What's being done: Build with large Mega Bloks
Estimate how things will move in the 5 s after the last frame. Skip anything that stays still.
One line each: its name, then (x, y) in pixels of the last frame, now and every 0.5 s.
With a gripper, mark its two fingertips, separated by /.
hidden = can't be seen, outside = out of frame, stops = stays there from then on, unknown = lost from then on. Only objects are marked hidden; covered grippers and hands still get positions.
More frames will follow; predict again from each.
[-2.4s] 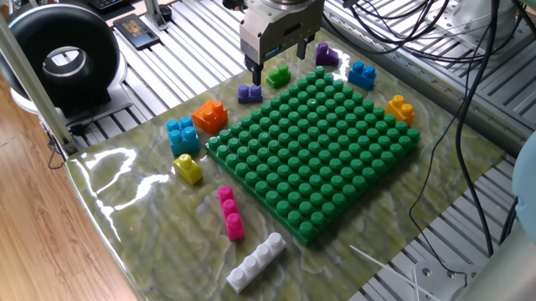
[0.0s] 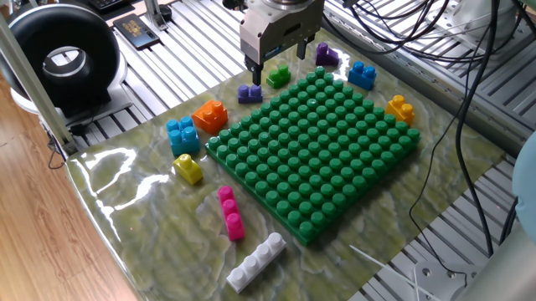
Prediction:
gripper: (259, 83)/(300, 59) (259, 83)/(300, 59) (259, 83)/(300, 59) (277, 72)/(280, 70) (269, 73)/(272, 72) (266, 74)/(269, 73) (266, 76)/(269, 74) (272, 75)/(275, 74) (275, 72)/(278, 71) (277, 78)/(279, 77) (276, 83)/(279, 82)

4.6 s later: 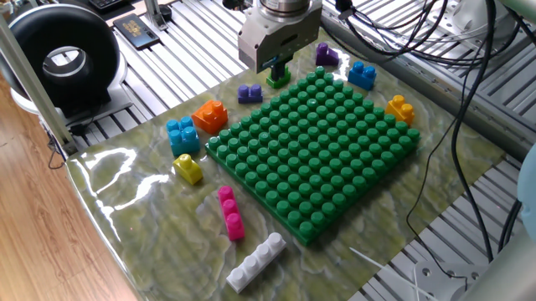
gripper: (277, 79)/(280, 77) (276, 83)/(278, 82) (269, 92)/(272, 90) (261, 97)/(263, 95) (256, 99)/(259, 98) (257, 100)/(260, 99) (258, 102)/(261, 101) (259, 101)/(262, 100) (262, 103)/(265, 101) (263, 109)/(266, 107) (262, 133)/(265, 131)

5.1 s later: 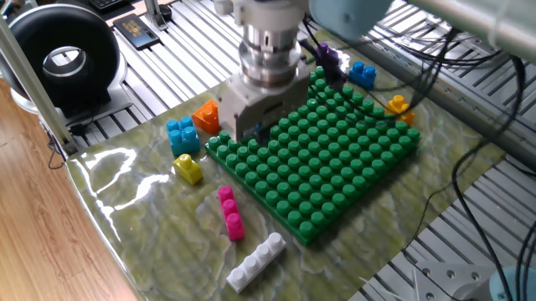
gripper: (263, 140)/(266, 139) (269, 161)/(272, 159) (277, 171)/(280, 169) (273, 170)/(282, 163) (276, 169)/(283, 161) (275, 211)/(280, 201) (277, 249)/(277, 237) (277, 254)/(273, 231) (282, 243)/(275, 221) (291, 230)/(284, 208) (288, 234)/(277, 213)

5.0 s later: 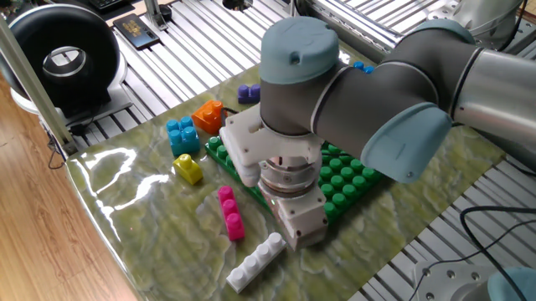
gripper: (289, 233)/(278, 212) (272, 235)/(258, 216) (255, 244)/(240, 227) (265, 253)/(249, 236) (267, 257)/(251, 240) (265, 258)/(250, 241) (266, 260)/(251, 243) (261, 257)/(253, 248) (260, 257)/(253, 249) (258, 258)/(255, 256) (260, 256)/(258, 252)

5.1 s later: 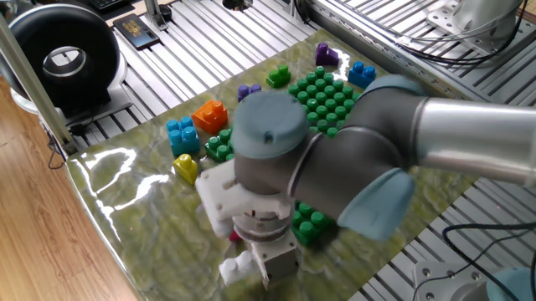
white four-stud block: (255, 261) (271, 217) (283, 185) (287, 176) (287, 174) (285, 169) (279, 165) (276, 162) (278, 163) (285, 164) (294, 166)
gripper: (261, 253)/(259, 250) (274, 216)/(274, 213) (288, 186)/(289, 182) (290, 175)/(292, 172) (291, 176)/(293, 173) (287, 169)/(290, 166) (278, 166)/(281, 164) (274, 164)/(276, 162) (277, 165)/(280, 163) (291, 168)/(291, 165) (297, 165)/(296, 162)

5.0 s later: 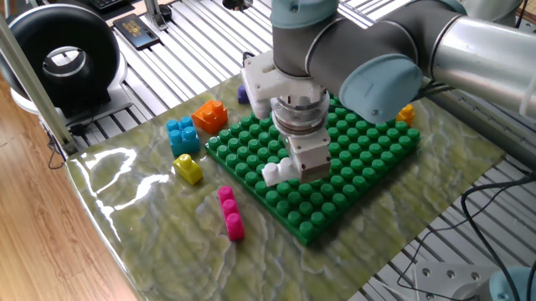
white four-stud block: (294, 166) (290, 167) (285, 169) (282, 172) (276, 168) (272, 167) (270, 168) stops
gripper: (297, 164)/(296, 162) (285, 166)/(286, 164) (287, 172)/(289, 170) (284, 176)/(286, 175) (277, 171)/(279, 169) (273, 170)/(276, 168) (271, 171)/(274, 169) (271, 171)/(273, 170) (270, 173)/(273, 171) stops

